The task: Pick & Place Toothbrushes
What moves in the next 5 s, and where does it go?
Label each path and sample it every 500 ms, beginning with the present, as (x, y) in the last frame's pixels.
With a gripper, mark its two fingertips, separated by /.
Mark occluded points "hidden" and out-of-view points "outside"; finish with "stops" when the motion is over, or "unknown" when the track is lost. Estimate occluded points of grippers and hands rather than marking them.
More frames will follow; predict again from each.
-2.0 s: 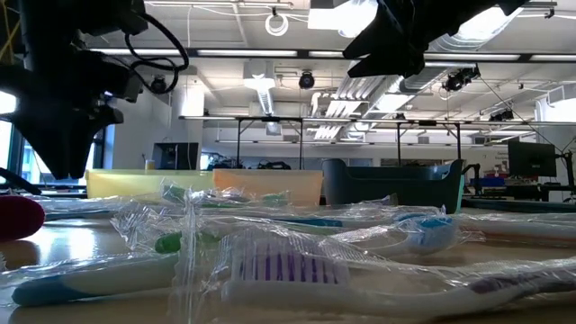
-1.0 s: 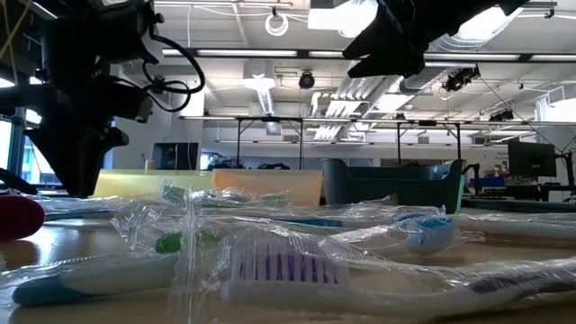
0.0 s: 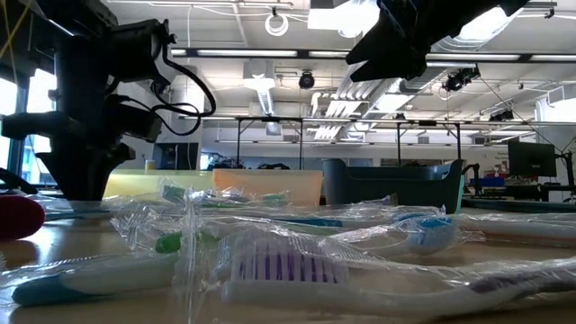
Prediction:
wrapped purple and white toothbrush: (83, 207) (83, 207) (79, 184) (114, 145) (148, 105) (179, 91) (208, 95) (231, 97) (228, 99) stops
robot's left gripper: (88, 215)/(81, 215) (74, 215)/(70, 215) (74, 173)/(74, 173) (111, 115)/(110, 115) (136, 83)/(136, 83) (189, 92)/(189, 92) (228, 95)/(228, 95) (226, 96)/(226, 96) (223, 98)/(223, 98) (220, 100)/(220, 100) (219, 101)/(219, 101)
robot's right gripper: (346, 62)/(352, 78) (348, 64)/(354, 80) (354, 73)/(358, 88) (356, 75)/(360, 90) (354, 72)/(358, 87) (341, 63)/(347, 74) (340, 79)/(349, 85) (342, 84)/(354, 89) (344, 86)/(357, 91) (347, 88)/(362, 91) (363, 85)/(381, 84)

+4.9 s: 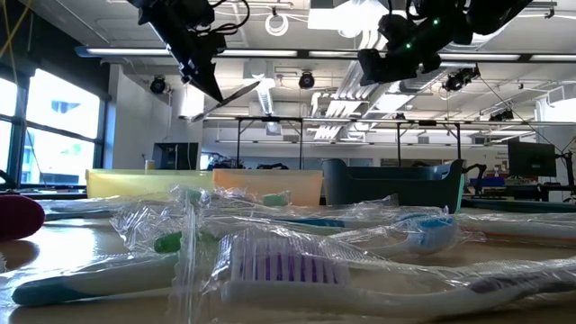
wrapped purple and white toothbrush: (226, 101) (224, 103) (196, 117) (178, 150) hidden hidden hidden hidden hidden hidden hidden
robot's left gripper: (220, 100)/(220, 100) (218, 101)/(218, 101) (193, 114)/(193, 114) (175, 146)/(175, 146) (161, 166)/(161, 166) (153, 172)/(153, 172) (168, 168)/(169, 170) (187, 167)/(187, 167) (195, 131)/(195, 131) (195, 94)/(195, 94) (200, 70)/(200, 70)
robot's right gripper: (362, 83)/(380, 81) (363, 84)/(382, 87) (355, 83)/(372, 88) (348, 84)/(364, 90) (349, 84)/(364, 91) (349, 85)/(365, 92) (350, 88)/(365, 94) (346, 86)/(360, 92) (346, 85)/(356, 90) (345, 86)/(351, 90) (341, 84)/(345, 90)

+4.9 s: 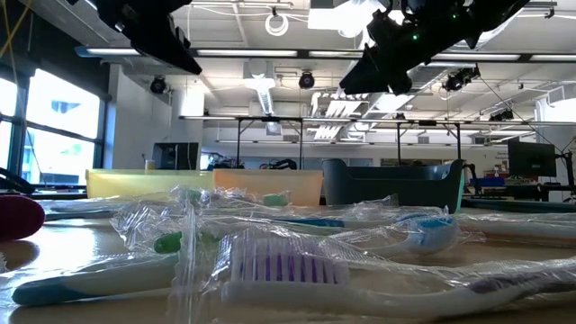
robot's left gripper: (198, 72)/(198, 72) (207, 83)/(207, 83) (212, 74)/(212, 74) (219, 70)/(219, 70) (217, 77)/(217, 77) (208, 84)/(208, 84) (204, 64)/(204, 64) (198, 102)/(198, 102) (197, 125)/(193, 124) (195, 129)/(176, 120) (195, 130)/(176, 120)
robot's right gripper: (341, 85)/(345, 91) (338, 78)/(341, 84) (325, 41)/(327, 50) (318, 28)/(319, 39) (321, 34)/(324, 43) (320, 27)/(322, 37) (317, 13)/(320, 22) (317, 14)/(319, 23) (318, 16)/(320, 25) (318, 19)/(321, 29) (320, 27)/(322, 37)

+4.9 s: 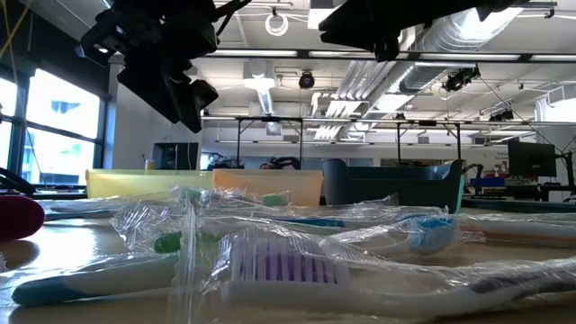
wrapped green and white toothbrush: (250, 203) (250, 203) (250, 203) (250, 203) (250, 203) (252, 203) (251, 203) (250, 202) (248, 202) (254, 166) (259, 131)
robot's left gripper: (195, 130)/(176, 120) (191, 137)/(173, 130) (197, 145)/(178, 140) (203, 168)/(183, 166) (205, 177)/(186, 176) (194, 199)/(174, 199) (193, 199)/(179, 199) (189, 198)/(183, 198) (174, 201)/(174, 201) (174, 193)/(174, 193) (196, 137)/(196, 137)
robot's right gripper: (320, 27)/(322, 37) (320, 27)/(322, 38) (320, 31)/(323, 40) (321, 35)/(324, 44) (322, 36)/(324, 45) (324, 42)/(326, 51) (324, 42)/(326, 51) (324, 42)/(326, 51) (324, 42)/(326, 51) (324, 42)/(326, 51) (327, 36)/(330, 46)

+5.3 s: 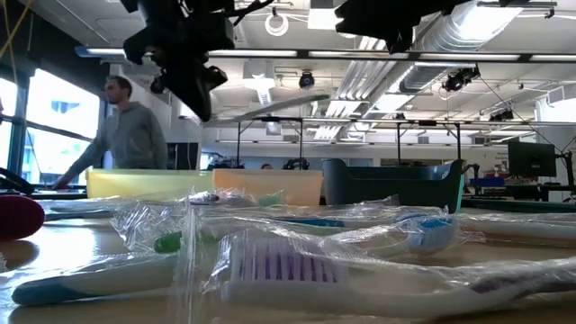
wrapped green and white toothbrush: (263, 110) (272, 97) (275, 89) (275, 127) (273, 161) hidden hidden hidden hidden hidden hidden
robot's left gripper: (205, 118)/(205, 118) (226, 106)/(226, 106) (240, 100)/(240, 100) (245, 134)/(245, 134) (248, 166)/(248, 166) (240, 183)/(240, 183) (240, 183)/(240, 183) (246, 181)/(247, 180) (251, 177)/(259, 175) (255, 175)/(261, 174) (265, 171)/(266, 171)
robot's right gripper: (336, 13)/(337, 25) (340, 6)/(340, 18) (340, 7)/(340, 20) (341, 11)/(341, 23) (343, 20)/(344, 31) stops

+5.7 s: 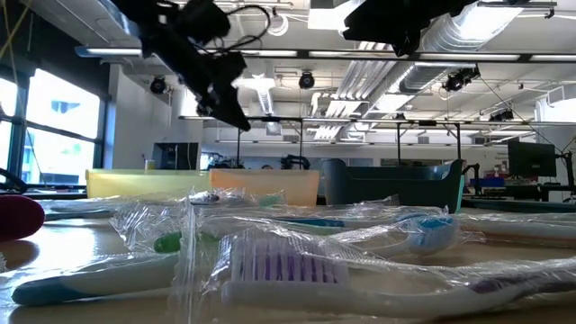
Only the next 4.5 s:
robot's left gripper: (247, 128)/(247, 128) (208, 71)/(208, 71) (163, 52)/(163, 52) (149, 51)/(149, 51) (149, 53)/(149, 53) (149, 53)/(149, 53) (152, 46)/(152, 46) stops
robot's right gripper: (344, 24)/(345, 35) (344, 24)/(345, 35) (343, 21)/(344, 32) (339, 6)/(339, 18) (339, 6)/(339, 18) outside (348, 4)/(348, 4) (361, 70)/(361, 70) (397, 104)/(398, 104) (479, 145)/(479, 145)

